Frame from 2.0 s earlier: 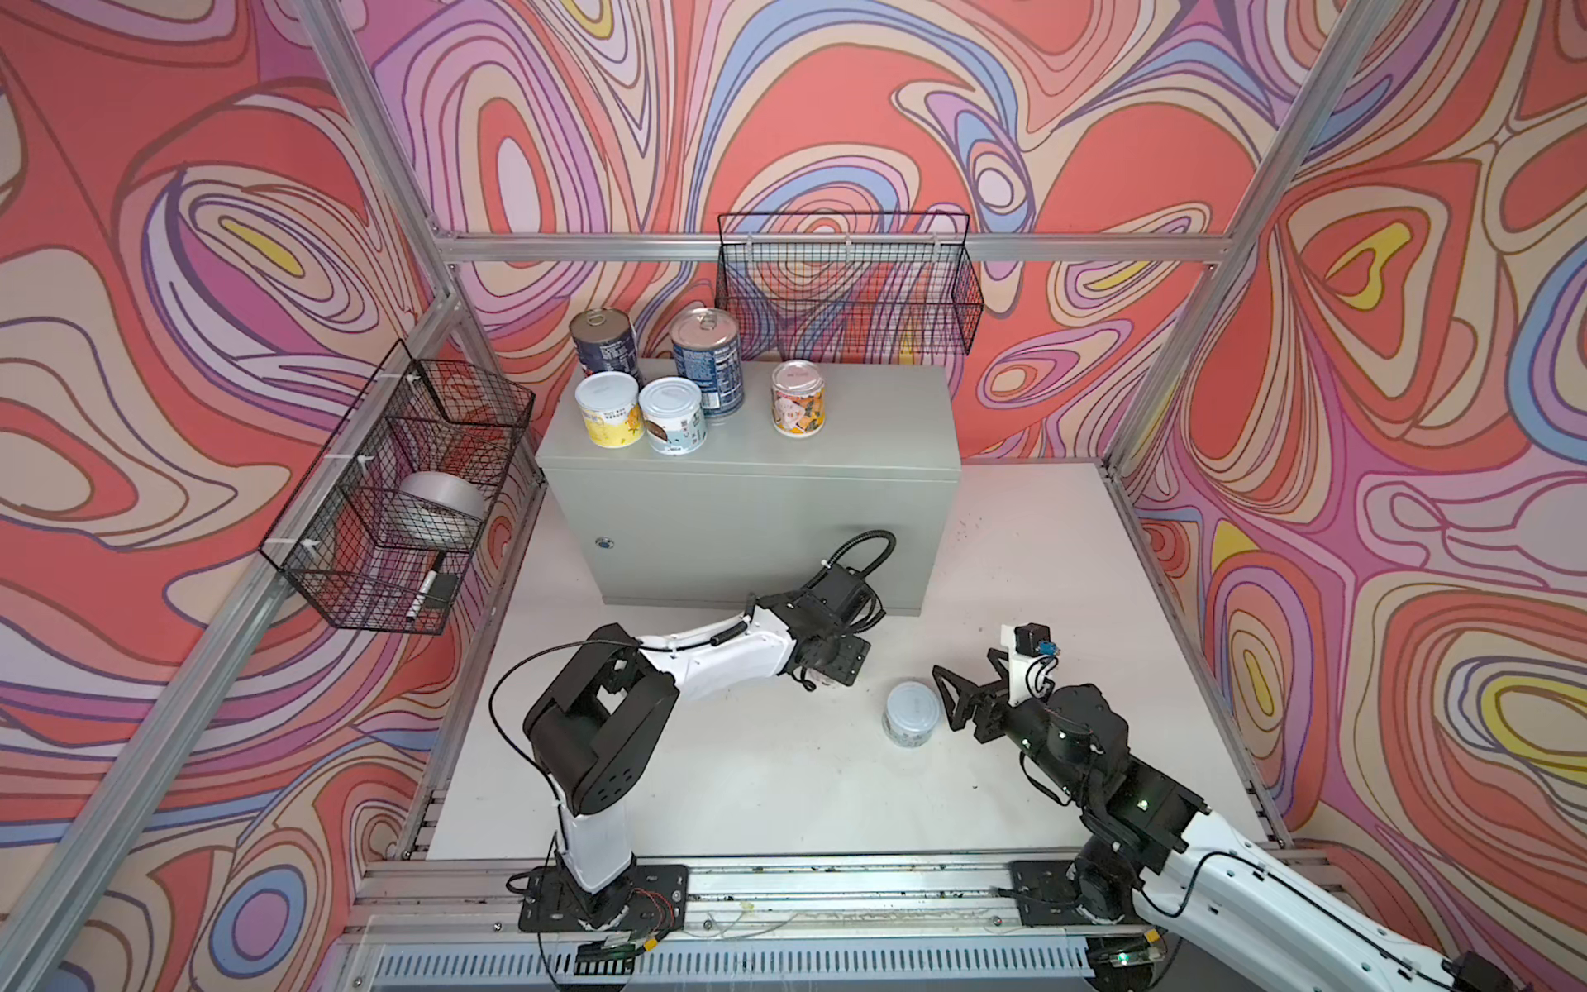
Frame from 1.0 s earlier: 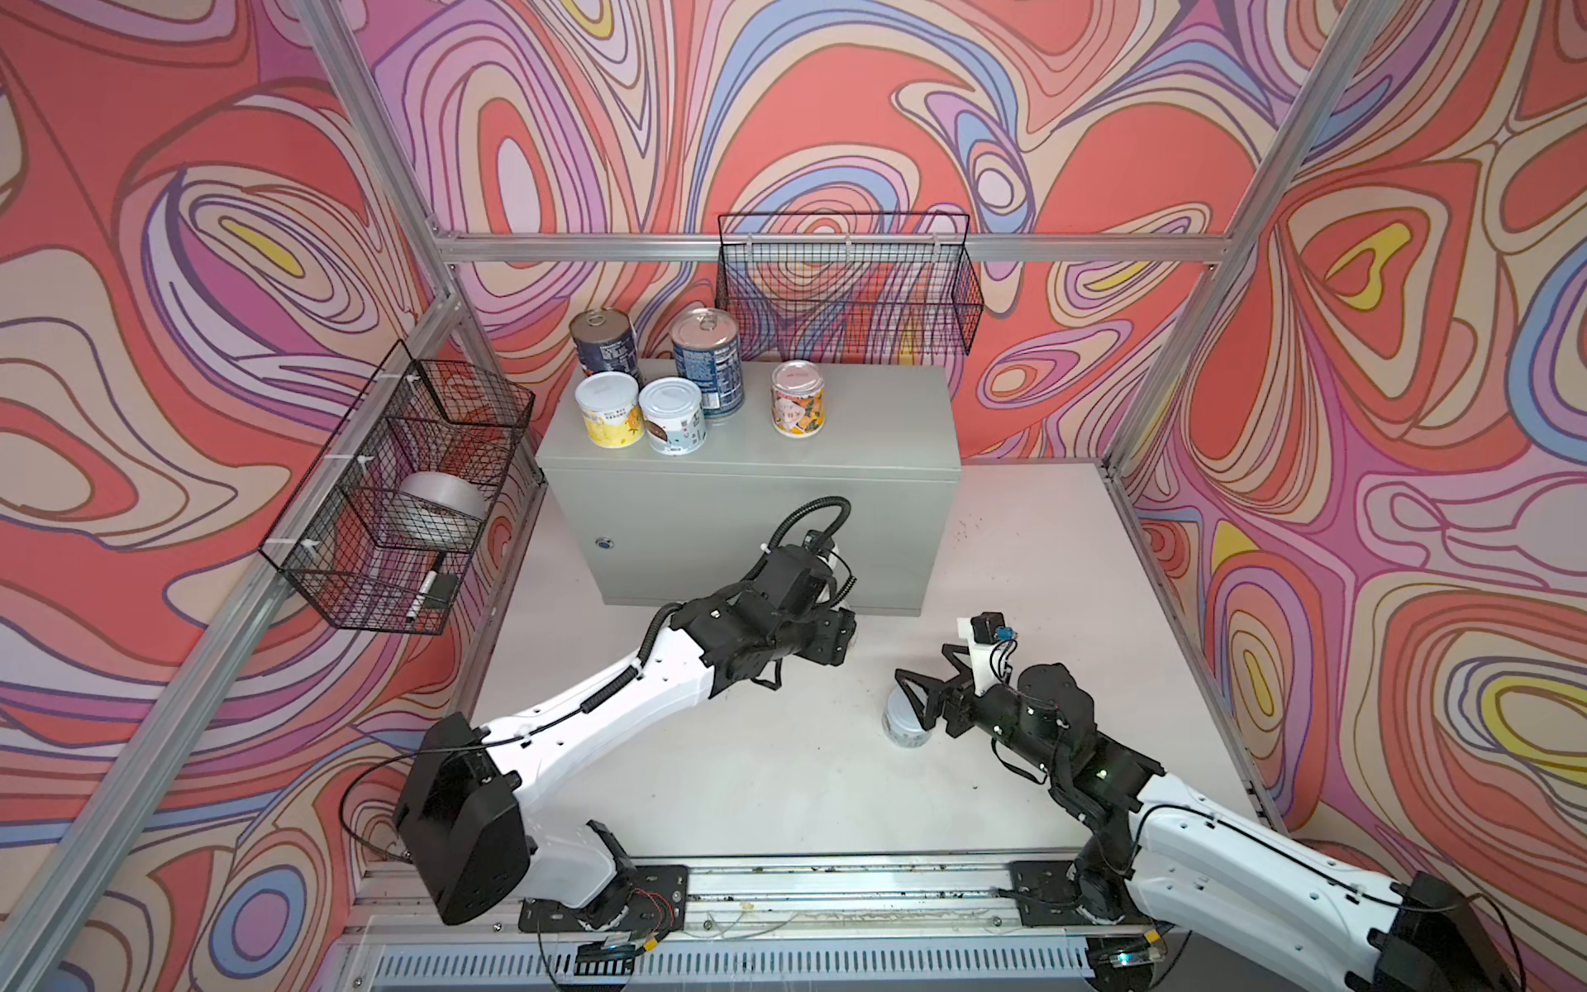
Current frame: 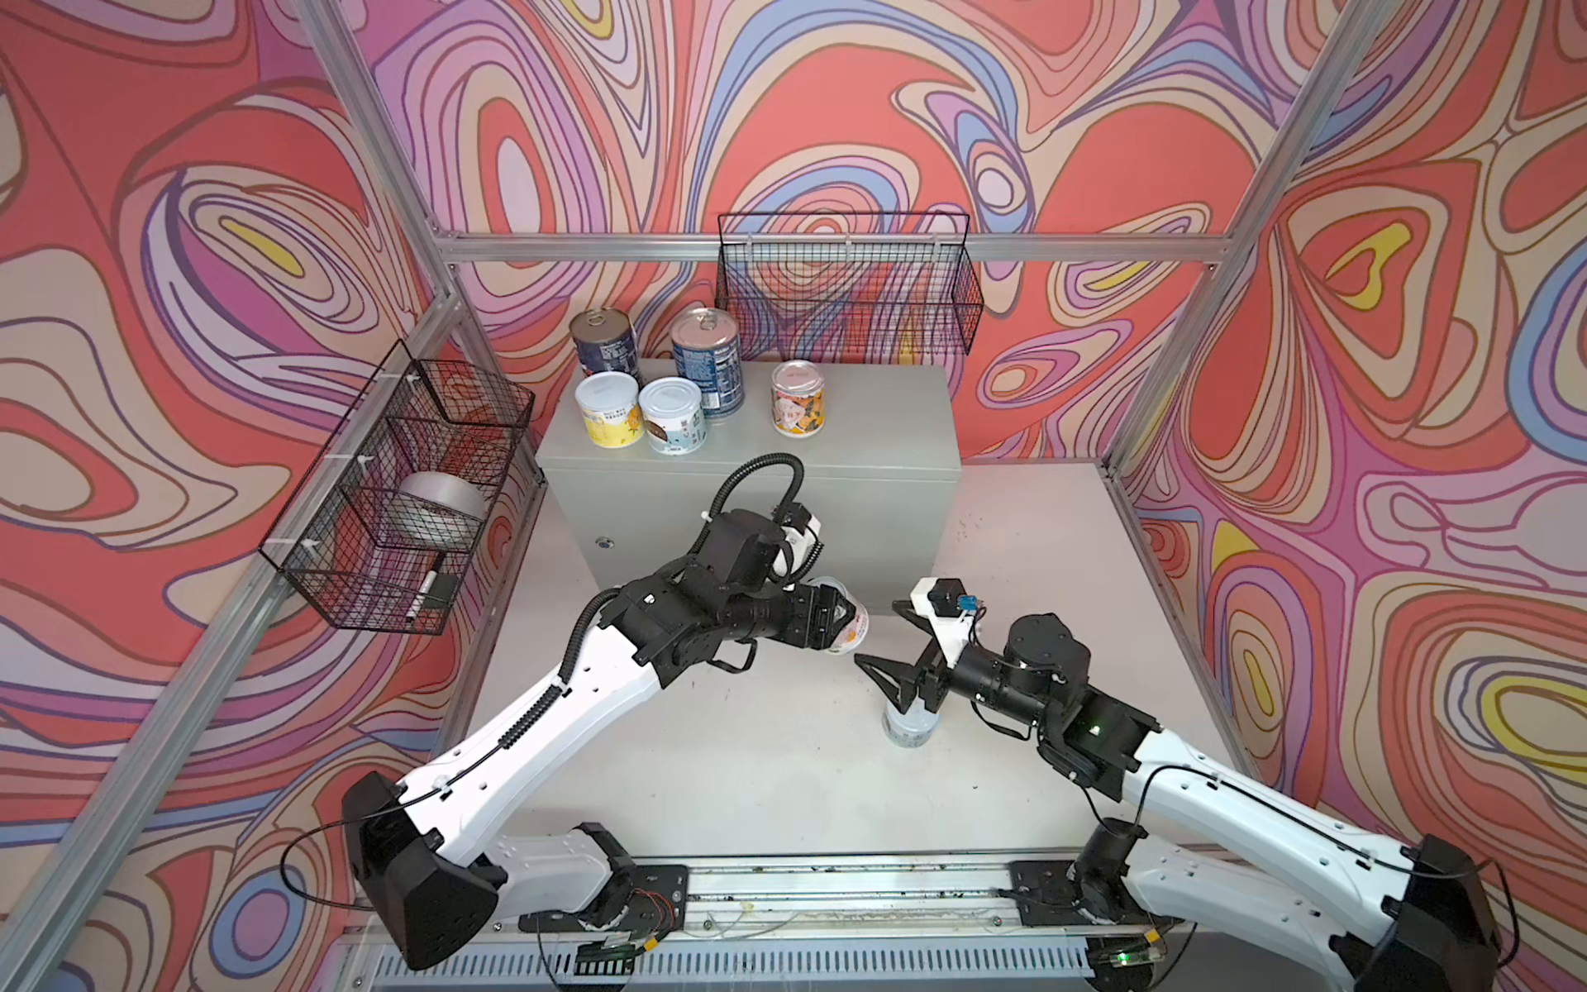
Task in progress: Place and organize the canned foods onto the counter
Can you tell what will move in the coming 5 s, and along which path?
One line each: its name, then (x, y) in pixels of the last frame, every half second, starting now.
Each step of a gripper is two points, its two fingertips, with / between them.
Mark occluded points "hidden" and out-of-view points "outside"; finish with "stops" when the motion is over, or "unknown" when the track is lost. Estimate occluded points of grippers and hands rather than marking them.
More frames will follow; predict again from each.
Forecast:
pink can with white lid: (838, 620) (844, 626) (846, 631) (848, 634) (848, 635) (852, 637) (867, 633) (873, 590) (823, 515) (769, 469) (765, 439)
robot's left gripper: (805, 600)/(852, 612) (811, 607)/(856, 616) (811, 615)/(855, 625) (817, 618)/(861, 627) (815, 615)/(866, 624) (808, 614)/(867, 621) (775, 598)/(837, 600) (711, 597)/(779, 599) (697, 615)/(765, 617) (689, 618)/(757, 620) (684, 624)/(752, 626)
robot's right gripper: (855, 658)/(891, 607) (826, 665)/(863, 610) (822, 657)/(859, 607) (813, 652)/(848, 607) (813, 648)/(845, 607) (818, 653)/(850, 613) (839, 652)/(875, 615) (850, 601)/(892, 573) (787, 522)/(831, 490) (732, 483)/(777, 449) (747, 421)/(796, 399)

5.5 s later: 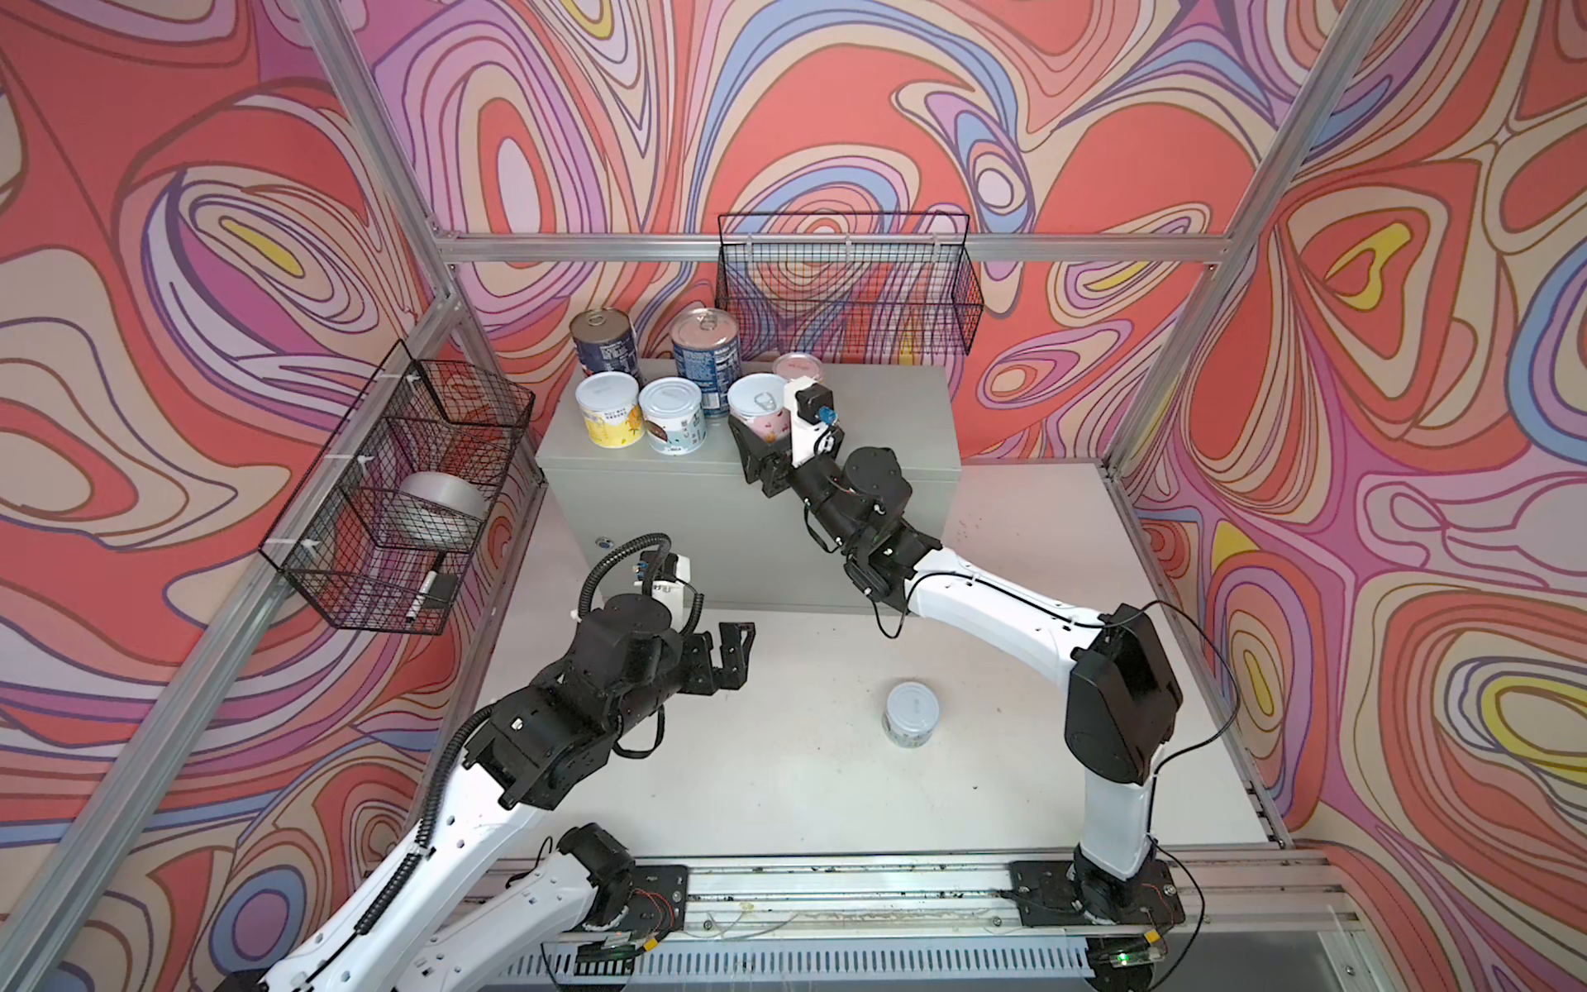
robot's left gripper: (684, 625)/(753, 628) (692, 631)/(759, 633) (703, 633)/(769, 636) (715, 627)/(780, 632) (756, 632)/(816, 640) (818, 642)/(873, 660) (859, 649)/(909, 668) (872, 657)/(917, 676) (892, 688)/(937, 714) (903, 692)/(951, 720) (896, 702)/(945, 732)
robot's right gripper: (733, 416)/(782, 394) (713, 414)/(770, 386) (718, 425)/(775, 391) (784, 442)/(847, 403) (867, 530)/(928, 493) (938, 623)/(995, 598) (969, 647)/(1022, 635) (975, 661)/(1028, 652) (975, 665)/(1028, 658) stops

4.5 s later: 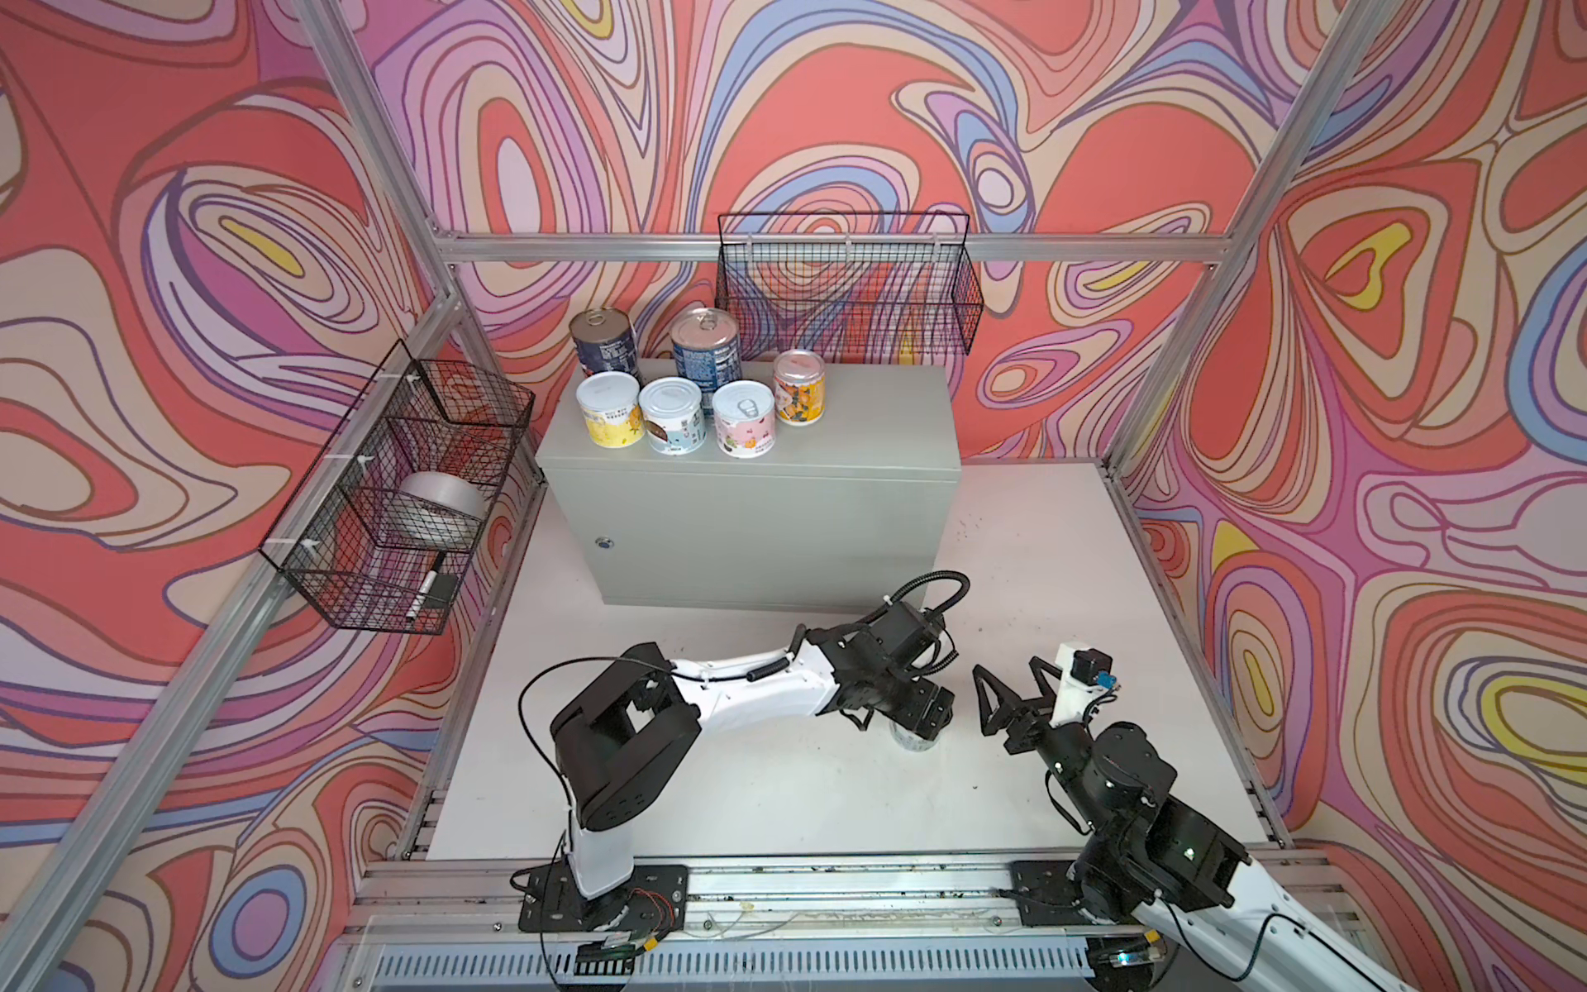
pale teal can with white lid: (913, 719) hidden hidden hidden hidden hidden hidden hidden (836, 652) stops
robot's left gripper: (902, 692)/(951, 721) (896, 701)/(944, 731) (899, 691)/(939, 715) (881, 686)/(923, 710) (829, 658)/(873, 676) (794, 641)/(840, 654) (798, 652)/(842, 662) (812, 658)/(853, 663) (818, 653)/(857, 654) stops
robot's right gripper: (977, 668)/(1031, 661) (981, 670)/(1036, 664) (980, 672)/(1035, 666) (937, 684)/(991, 667) (880, 678)/(927, 645) (838, 684)/(879, 643) (811, 680)/(850, 635) (799, 674)/(838, 627) (802, 667)/(837, 626) stops

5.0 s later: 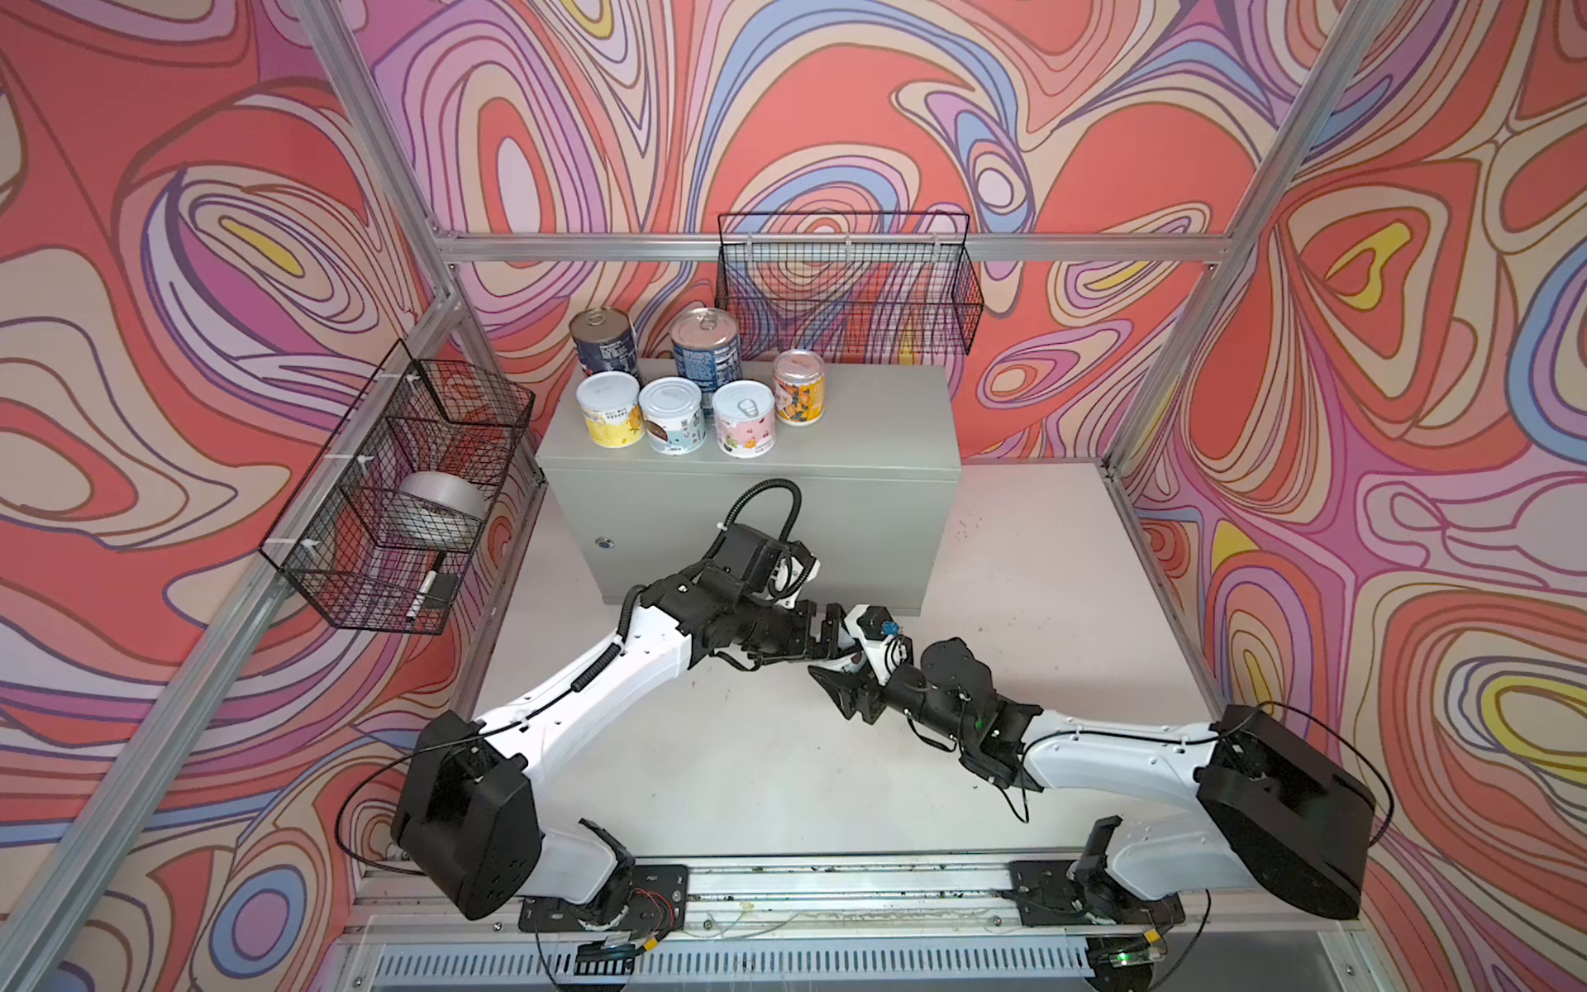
pale teal can with white lid: (841, 655) (855, 655) (888, 638) (880, 563) (857, 458) (871, 380) (856, 387) (855, 395) stops
robot's left gripper: (808, 650)/(861, 645) (790, 642)/(842, 630) (756, 639)/(808, 631) (720, 640)/(775, 638) (697, 643)/(754, 642) (676, 646)/(736, 644) (671, 647)/(732, 646) (670, 648)/(731, 646) (659, 648)/(724, 647) (644, 621)/(712, 616) (613, 605)/(682, 599)
robot's right gripper: (810, 668)/(842, 632) (821, 670)/(854, 635) (858, 649)/(895, 618) (850, 570)/(895, 543) (805, 463)/(854, 435) (835, 369)/(882, 355) (817, 384)/(862, 371) (816, 376)/(876, 361) (932, 417)/(1008, 407) (995, 485)/(1072, 489) (1022, 563)/(1089, 579)

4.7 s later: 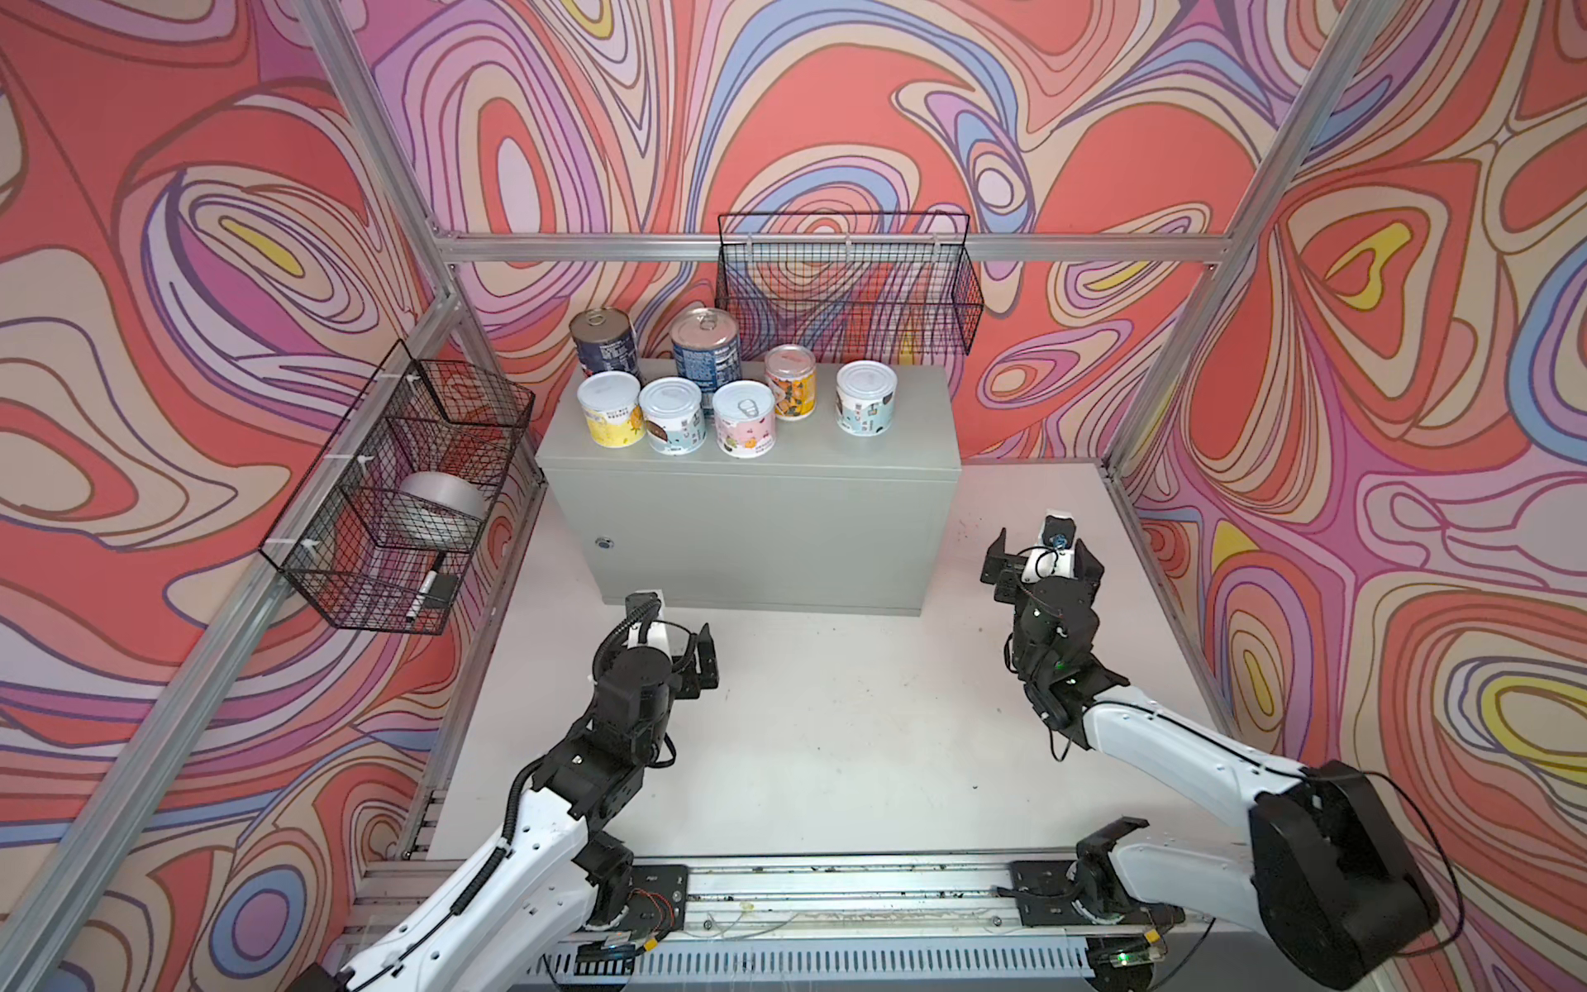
robot's left gripper: (637, 627)/(705, 626) (608, 609)/(673, 602) stops
robot's right gripper: (1004, 531)/(1076, 543) (1030, 573)/(1094, 593) (1029, 569)/(1092, 588) (1026, 569)/(1088, 586) (1025, 564)/(1085, 578) (1007, 569)/(1066, 577) stops

